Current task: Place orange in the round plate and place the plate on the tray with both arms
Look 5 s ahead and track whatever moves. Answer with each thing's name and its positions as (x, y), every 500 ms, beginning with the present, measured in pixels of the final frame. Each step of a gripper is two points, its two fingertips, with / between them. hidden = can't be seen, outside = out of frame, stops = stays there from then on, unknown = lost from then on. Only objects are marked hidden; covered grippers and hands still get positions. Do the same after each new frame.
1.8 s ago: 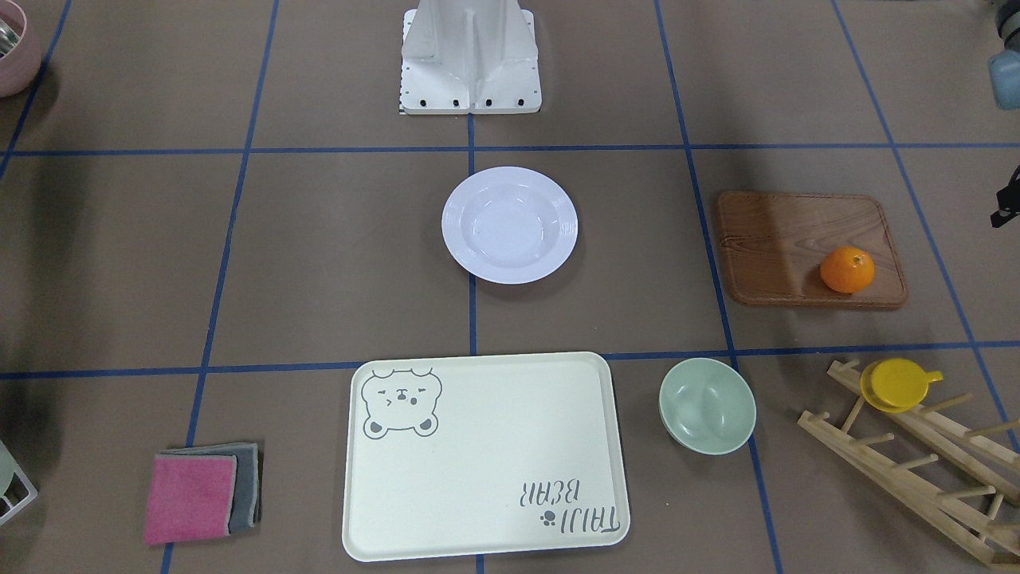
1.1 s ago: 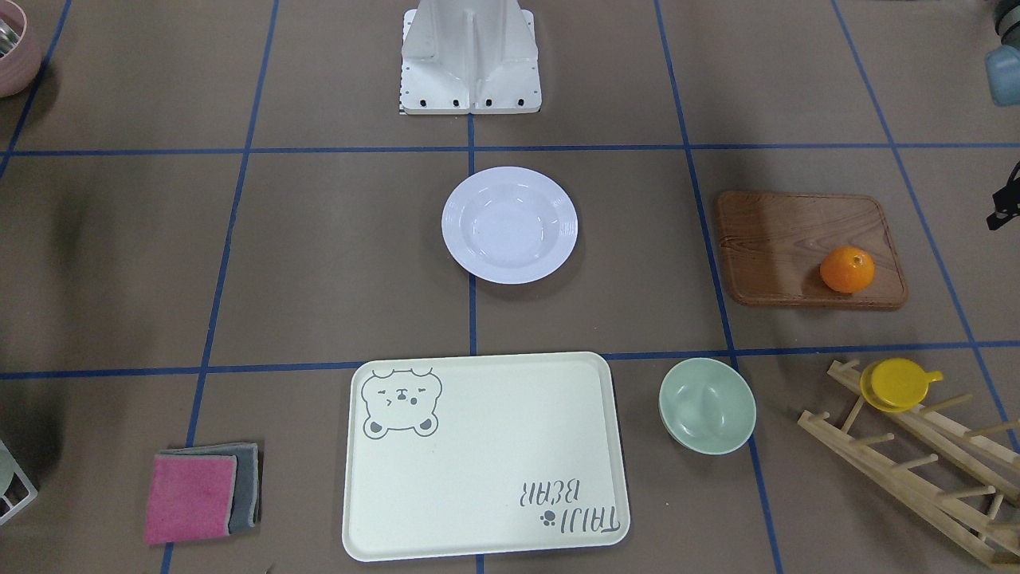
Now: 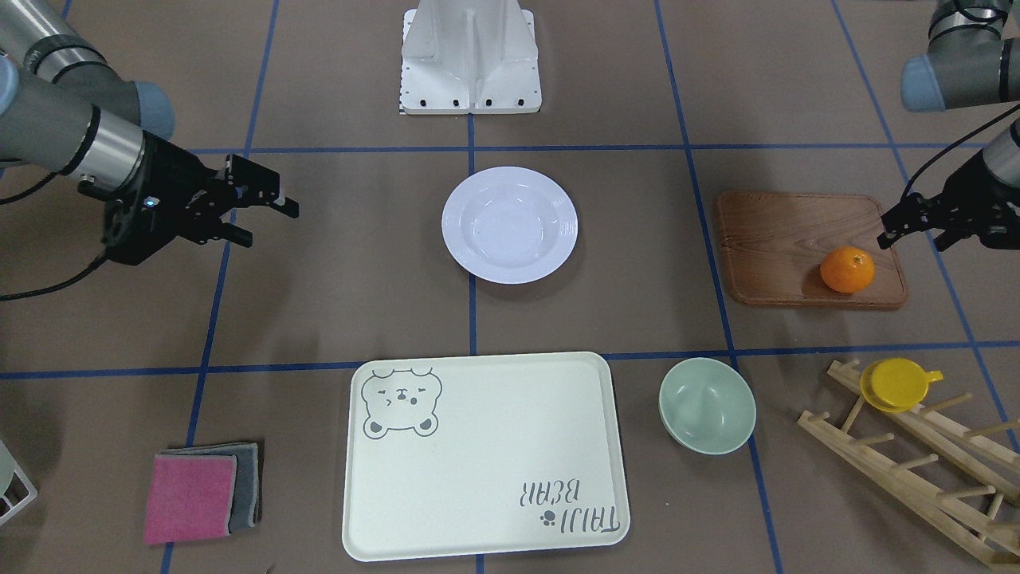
orange: (848, 269) (848, 269) (848, 269) (848, 269) (848, 269) (848, 269) (812, 264) (708, 247) (604, 230) (542, 216) (517, 204)
robot's left gripper: (936, 247)/(883, 244) (903, 248)/(851, 248) (888, 260)/(836, 261) (877, 272)/(825, 273) (875, 276)/(824, 278) (870, 280)/(824, 281) (857, 281)/(817, 283) (748, 272)/(708, 277) (622, 245)/(578, 253) (561, 218)/(517, 222) (558, 207)/(504, 210)
robot's right gripper: (298, 213)/(254, 241) (384, 205)/(356, 231) (396, 203)/(370, 229) (400, 203)/(374, 228) (400, 203)/(374, 228) (401, 203)/(375, 228) (402, 203)/(376, 229) (428, 200)/(402, 226) (438, 194)/(412, 220) stops

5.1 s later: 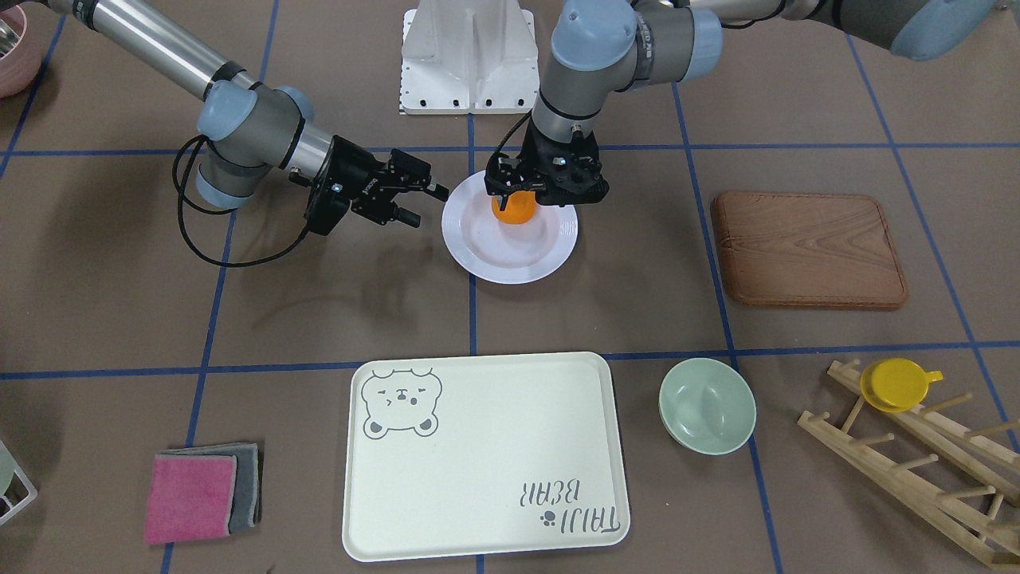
orange: (513, 203) (503, 217) (513, 221) (540, 218) (570, 218) (564, 280) (547, 361) (527, 423) (507, 444) (496, 431) (485, 417)
white round plate: (510, 225) (510, 225) (521, 223) (535, 220) (543, 216) (534, 270) (520, 341) (501, 397) (485, 423) (481, 423) (476, 423)
robot's left gripper: (560, 203)/(506, 205) (590, 195)/(535, 194) (610, 195)/(554, 193) (623, 198)/(566, 196) (634, 199)/(577, 198) (687, 203)/(627, 198) (778, 223)/(713, 213) (801, 227)/(735, 217) (803, 227)/(736, 217) (807, 227)/(740, 217) (813, 229)/(746, 219)
robot's right gripper: (446, 197)/(419, 223) (464, 208)/(436, 232) (487, 210)/(459, 231) (489, 213)/(477, 223) (489, 211)/(488, 212) (490, 218)/(489, 219) (467, 291)/(466, 292) (441, 362)/(441, 362) (437, 373)/(436, 373) (435, 372)/(411, 368) (386, 346)/(332, 346)

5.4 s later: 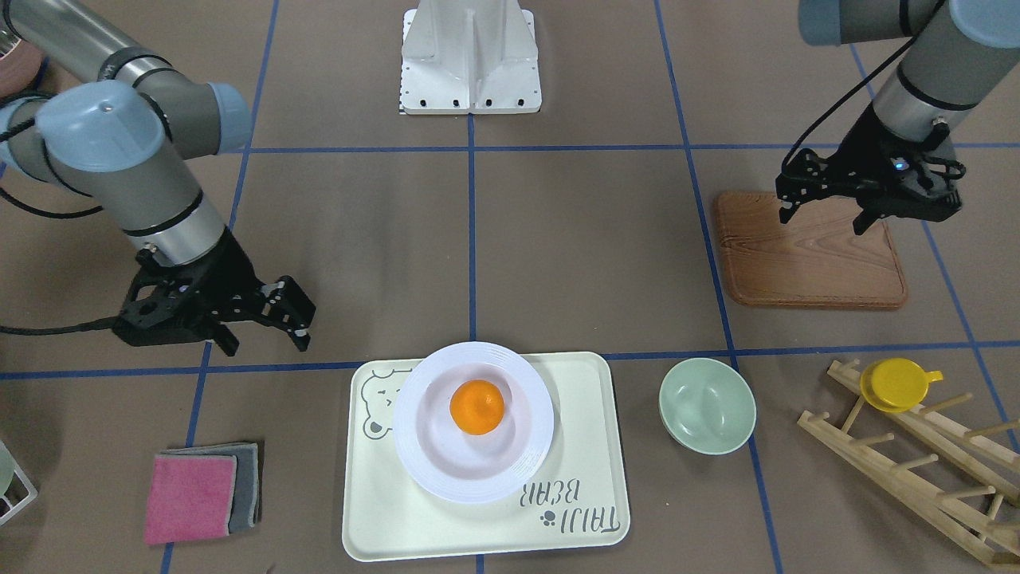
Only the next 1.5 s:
robot's left gripper: (856, 229)/(788, 218) (951, 212)/(883, 200) (1006, 189)/(940, 180) (1018, 190)/(954, 182)
robot's right gripper: (303, 344)/(237, 350) (152, 319)/(73, 326) (2, 266)/outside outside

